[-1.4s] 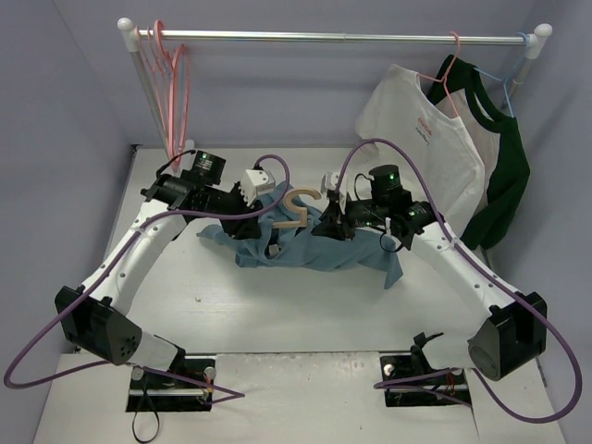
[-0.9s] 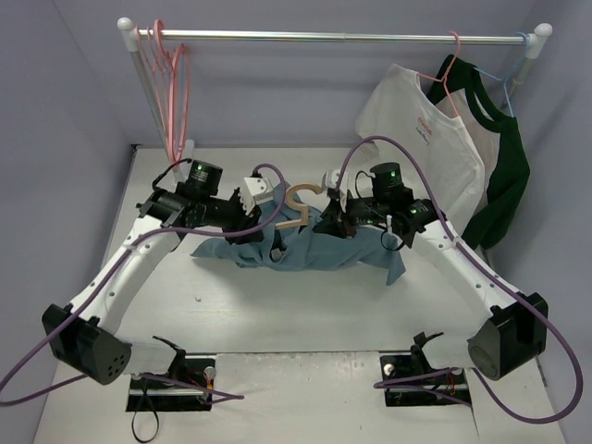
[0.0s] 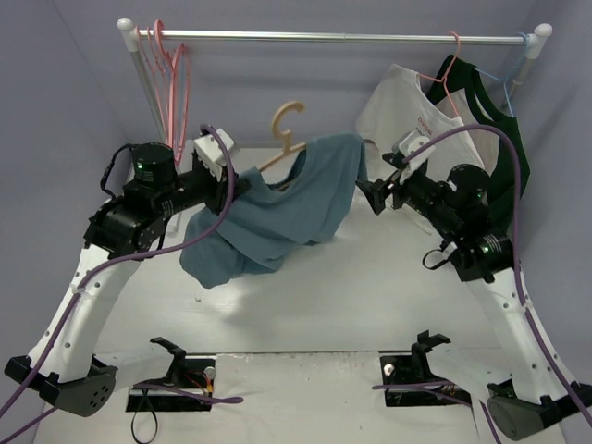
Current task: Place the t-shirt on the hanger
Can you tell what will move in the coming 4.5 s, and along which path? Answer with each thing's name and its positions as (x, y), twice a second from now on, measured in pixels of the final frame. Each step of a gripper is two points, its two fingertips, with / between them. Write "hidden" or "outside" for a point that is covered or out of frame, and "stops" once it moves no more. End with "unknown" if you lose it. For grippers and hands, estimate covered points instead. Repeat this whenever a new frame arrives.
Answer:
blue t-shirt: (274, 213) (259, 177) (255, 183) (253, 171) (263, 169) (266, 163) stops
beige hanger: (290, 152) (272, 94) (259, 99) (262, 77) (269, 78) stops
robot's left gripper: (249, 182)/(251, 184) (232, 122)/(234, 123) (230, 128)/(233, 129) (243, 101)/(245, 102) (256, 104)/(259, 104) (227, 145)/(246, 149) (189, 190)/(216, 195) (167, 268)/(193, 272) (168, 275)/(193, 277) (169, 276)/(195, 277)
robot's right gripper: (357, 180)/(379, 158) (367, 174)/(393, 156) (366, 176)/(391, 158) (362, 179)/(386, 161) (358, 186)/(381, 169) (355, 193)/(379, 177) (372, 209)/(407, 199) (387, 224)/(423, 220) (398, 228)/(434, 230) (396, 228)/(431, 231)

